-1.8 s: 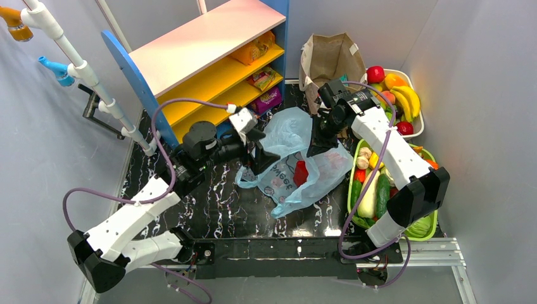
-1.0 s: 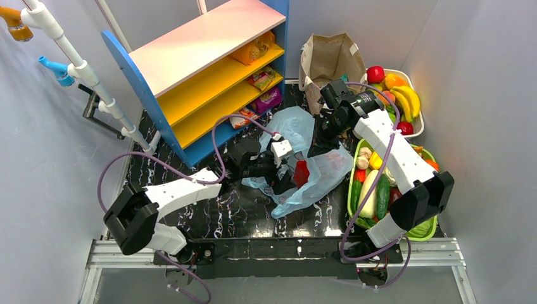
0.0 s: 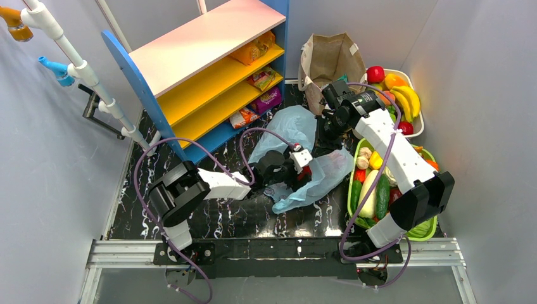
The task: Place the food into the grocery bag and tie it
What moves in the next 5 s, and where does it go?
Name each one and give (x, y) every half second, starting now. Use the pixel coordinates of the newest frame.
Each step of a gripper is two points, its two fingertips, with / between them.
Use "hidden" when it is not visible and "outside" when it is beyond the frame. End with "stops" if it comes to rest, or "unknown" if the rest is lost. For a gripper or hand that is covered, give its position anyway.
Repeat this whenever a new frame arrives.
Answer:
light blue plastic bag: (300, 159) (300, 160) (302, 166) (302, 170) (302, 174) (302, 177) (302, 178) (303, 177) (303, 176) (300, 173) (288, 175)
red snack packet: (310, 170) (308, 172) (293, 180) (298, 145) (302, 109) (317, 73) (334, 45) (329, 49) (322, 79) (321, 86) (321, 86)
robot's left gripper: (301, 161)/(310, 178) (303, 170)/(303, 171) (285, 178)/(286, 180) (260, 173)/(261, 174) (255, 130)/(257, 131) (306, 79)/(307, 80) (319, 58)/(320, 59) (315, 47)/(334, 51) (308, 39)/(335, 43) (249, 51)/(281, 66) (219, 123)/(243, 149)
robot's right gripper: (312, 157)/(312, 157) (313, 157)/(313, 157) (311, 157)/(311, 157) (312, 159)/(312, 159) (316, 167)/(316, 167) (319, 172)/(319, 172) (321, 172)/(321, 172) (324, 172)/(324, 172) (321, 168)/(321, 168) (309, 159)/(309, 159) (278, 168)/(278, 168)

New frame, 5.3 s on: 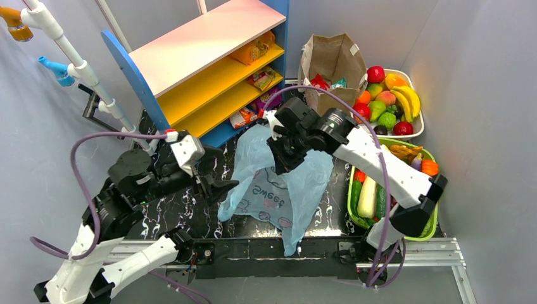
light blue plastic bag: (279, 181) (277, 193) (281, 202) (271, 200) (258, 191) (254, 189) (253, 190) (251, 193) (249, 195) stops
robot's left gripper: (223, 150)/(240, 179) (261, 164)/(271, 194) (275, 172)/(277, 179) (263, 171)/(264, 172) (234, 172)/(235, 172) (237, 180)/(238, 180) (235, 182)/(236, 182) (236, 185)/(237, 185) (229, 181)/(230, 181) stops
robot's right gripper: (277, 172)/(277, 172) (281, 174)/(281, 174) (284, 177)/(284, 177) (281, 165)/(281, 165) (276, 143)/(296, 136) (348, 159)/(371, 167) (369, 157)/(391, 167) (393, 169)/(414, 179) (402, 170)/(424, 178) (409, 180)/(427, 186) (408, 175)/(421, 180)

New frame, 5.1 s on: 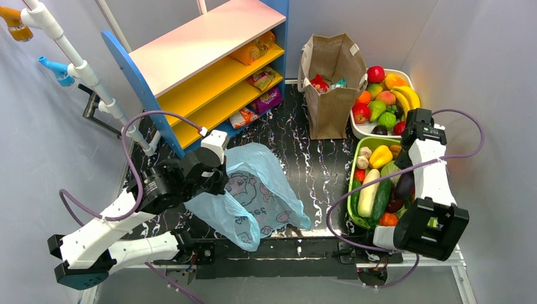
light blue plastic bag: (247, 196) (256, 191) (270, 184) (273, 176) (271, 171) (269, 172) (271, 176) (271, 182) stops
purple eggplant: (406, 180) (374, 149) (335, 147) (304, 149) (285, 156) (278, 162) (278, 168) (279, 178) (278, 179) stops
robot's left gripper: (227, 177)/(228, 178) (236, 178)/(237, 178) (255, 170)/(256, 170) (266, 151)/(267, 151) (260, 143)/(261, 143) (261, 146)/(262, 146) (265, 157)/(265, 157) (258, 167)/(259, 167) (257, 169)/(258, 169) (255, 172)/(256, 172) (255, 175)/(255, 175)
robot's right gripper: (406, 171)/(420, 176) (367, 139)/(380, 143) (323, 147)/(334, 145) (285, 158)/(294, 151) (276, 155)/(292, 144) (276, 146)/(295, 135) (327, 149)/(349, 152) (355, 190)/(377, 201) (368, 199)/(388, 215) (370, 186)/(390, 204) (370, 189)/(388, 206)

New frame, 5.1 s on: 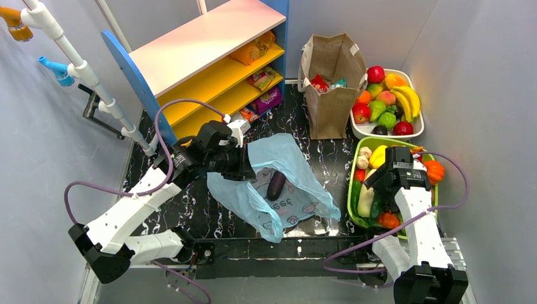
light blue plastic bag: (270, 186) (269, 185) (269, 185) (271, 182) (274, 175) (275, 172) (272, 170) (267, 166) (264, 167) (262, 167) (259, 168)
purple eggplant: (276, 183) (276, 184) (276, 183) (278, 179) (283, 169) (284, 166) (277, 161) (269, 154) (271, 158) (272, 161) (273, 164)
dark green cucumber: (378, 199) (374, 179) (369, 160) (357, 148) (334, 155) (311, 172) (294, 164) (279, 148) hidden hidden hidden
robot's left gripper: (254, 175)/(255, 176) (250, 177)/(251, 178) (253, 174)/(254, 174) (257, 171)/(258, 171) (269, 152)/(270, 152) (273, 148)/(274, 148) (270, 156)/(271, 156) (260, 154)/(261, 154) (254, 161)/(255, 161) (252, 166)/(253, 166) (247, 171)/(248, 171)
robot's right gripper: (371, 189)/(387, 204) (368, 186)/(378, 195) (363, 155)/(373, 162) (355, 146)/(365, 150) (325, 158)/(334, 158) (303, 179)/(313, 179) (289, 167)/(300, 168) (267, 138)/(278, 137) (262, 149)/(280, 147) (271, 150)/(290, 147) (314, 126)/(338, 128)

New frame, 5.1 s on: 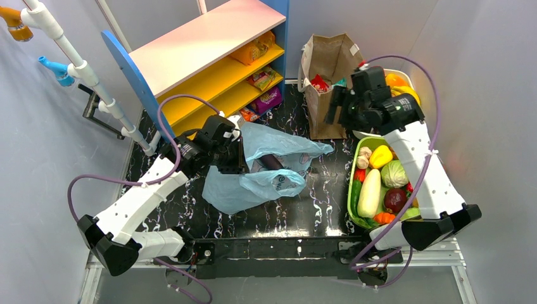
red apple: hidden (361, 113) (361, 113) (361, 111) (361, 111) (362, 109) (363, 106) (357, 108) (338, 132) (304, 145) (274, 159)
robot's right gripper: (326, 120)/(349, 126) (368, 114)/(381, 133) (370, 107)/(376, 127) (366, 101)/(370, 120) (361, 103)/(364, 121) (359, 107)/(361, 122) (362, 100)/(367, 116) (356, 99)/(365, 115) (332, 123)/(347, 137) (291, 143)/(306, 149) (268, 162)/(283, 163)

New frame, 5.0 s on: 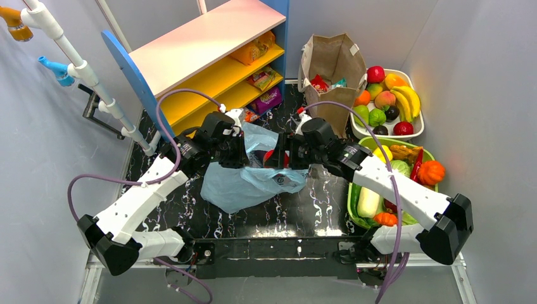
red apple: (274, 159) (265, 158) (258, 157) (255, 163) (254, 168) (256, 172) (254, 174) (252, 175) (250, 170) stops
robot's right gripper: (267, 163)/(282, 163) (255, 163)/(270, 161) (247, 158)/(264, 154) (246, 177)/(260, 168) (241, 175)/(251, 158) (247, 165)/(258, 145) (254, 149)/(269, 131) (300, 99)/(322, 97) (355, 88)/(377, 96) (367, 99)/(384, 111) (363, 99)/(378, 112)

